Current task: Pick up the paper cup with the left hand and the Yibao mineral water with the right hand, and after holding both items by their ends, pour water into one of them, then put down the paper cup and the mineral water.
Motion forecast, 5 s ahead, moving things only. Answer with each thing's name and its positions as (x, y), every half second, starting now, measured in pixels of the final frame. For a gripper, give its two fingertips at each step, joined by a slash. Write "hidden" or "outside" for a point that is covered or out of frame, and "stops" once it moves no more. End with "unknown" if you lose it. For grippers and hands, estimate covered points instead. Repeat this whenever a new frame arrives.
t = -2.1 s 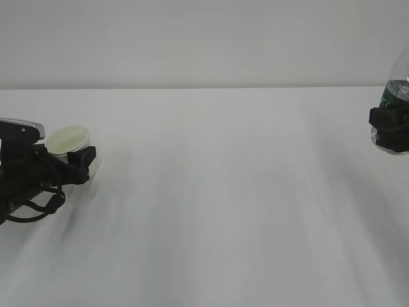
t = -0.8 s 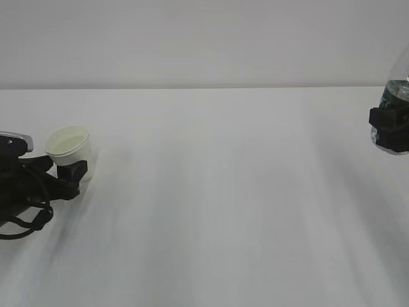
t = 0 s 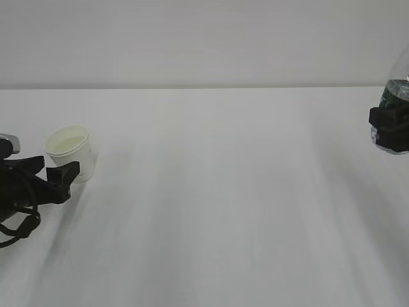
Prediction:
robot's left gripper: (48, 160)/(77, 163) (44, 162)/(73, 166) (37, 155)/(66, 159) (28, 134)/(58, 138) (7, 116)/(39, 118) outside/(27, 96) outside/(29, 71) (4, 63)/(36, 62) outside/(32, 50) outside/(29, 54) outside/(29, 57)

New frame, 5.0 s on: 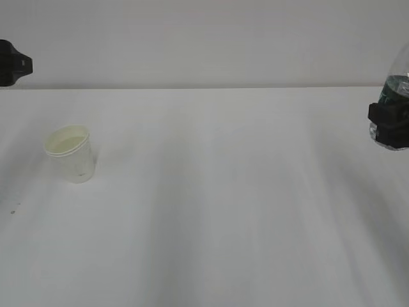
clear water bottle with green label: (400, 104) (391, 105) (383, 108) (381, 111) (383, 113) (377, 120) (373, 119) (367, 118) (362, 120) (356, 124) (353, 127)
robot's left gripper: outside/(29, 57) outside/(29, 65) outside/(28, 67) outside/(26, 66) outside/(26, 68) outside/(26, 69) outside/(26, 72) stops
robot's right gripper: (372, 112)/(399, 107) (360, 118)/(386, 113) (350, 126)/(375, 122) (351, 127)/(376, 122) (353, 131)/(377, 128) (350, 138)/(374, 135) (345, 135)/(369, 131) (342, 133)/(365, 129) (336, 137)/(359, 134) (331, 141)/(353, 138) (329, 144)/(350, 140)

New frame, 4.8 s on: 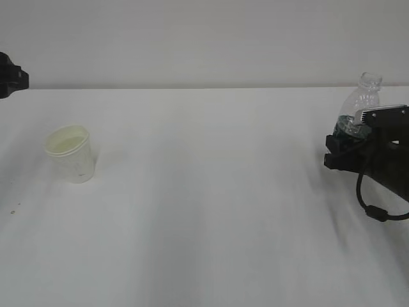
clear water bottle with green label: (353, 127) (352, 127) (351, 124) (350, 127) (348, 131) (348, 132) (348, 133) (348, 134) (348, 135) (348, 136) (344, 137)
robot's right gripper: (330, 143)/(351, 140) (328, 146)/(349, 142) (328, 140)/(350, 136) (326, 141)/(347, 137) (325, 145)/(346, 141) (325, 147)/(346, 143) (325, 146)/(346, 142) (324, 146)/(347, 141) (321, 146)/(349, 141) (321, 146)/(349, 141) (316, 147)/(346, 142)

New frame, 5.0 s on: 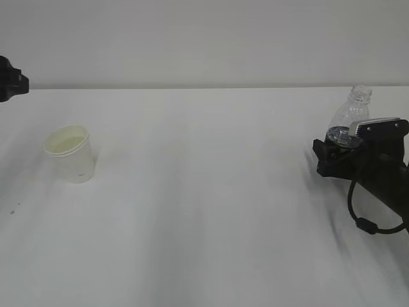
robot's left gripper: outside/(26, 77) outside/(26, 79) outside/(26, 80) outside/(26, 83) outside/(26, 92) outside/(16, 79) outside/(6, 74) outside outside outside outside
robot's right gripper: (316, 147)/(346, 142) (316, 152)/(346, 146) (319, 149)/(349, 144) (325, 158)/(356, 153) (330, 154)/(363, 149) (336, 157)/(369, 153) (344, 154)/(379, 150) (350, 140)/(386, 134) (356, 124)/(395, 117) (386, 84)/outside (397, 91)/outside

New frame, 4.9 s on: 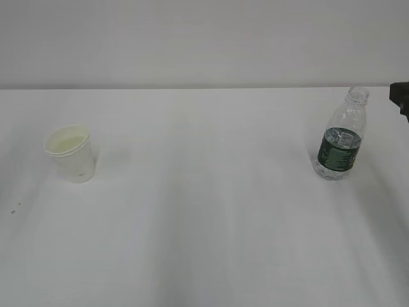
robot's right gripper: (394, 92)/outside outside (398, 95)/outside (398, 102)/outside (383, 104)/outside (389, 99)/outside outside outside outside outside outside

